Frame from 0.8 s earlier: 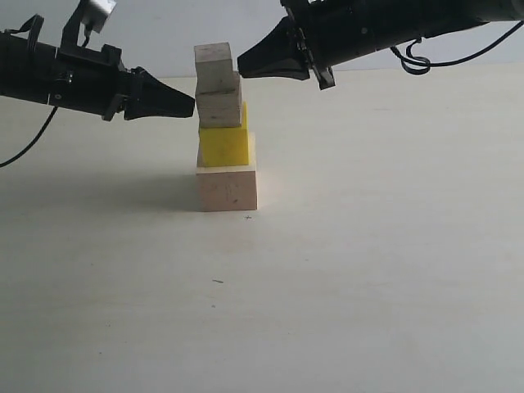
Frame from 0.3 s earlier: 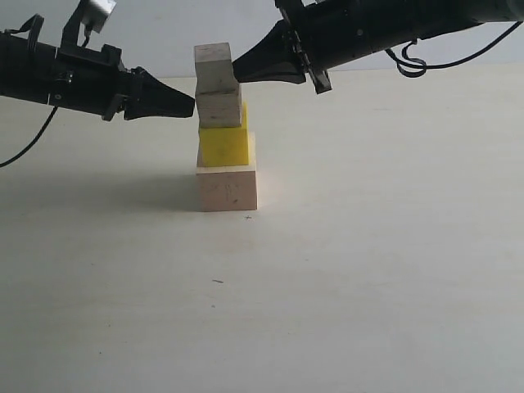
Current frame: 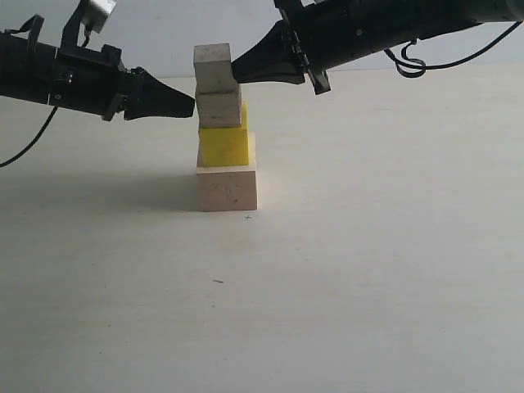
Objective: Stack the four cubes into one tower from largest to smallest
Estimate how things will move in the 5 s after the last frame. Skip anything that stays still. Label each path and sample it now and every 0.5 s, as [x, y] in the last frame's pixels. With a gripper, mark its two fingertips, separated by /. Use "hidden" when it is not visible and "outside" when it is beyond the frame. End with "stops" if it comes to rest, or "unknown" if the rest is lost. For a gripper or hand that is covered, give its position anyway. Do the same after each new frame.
robot's left gripper: [195, 112]/[195, 112] [183, 106]/[184, 106] [158, 66]/[158, 66] [108, 49]/[108, 49] outside outside outside outside outside outside outside
robot's right gripper: [232, 73]/[232, 73] [233, 72]/[233, 72] [260, 31]/[260, 31] [339, 12]/[339, 12] outside outside stops

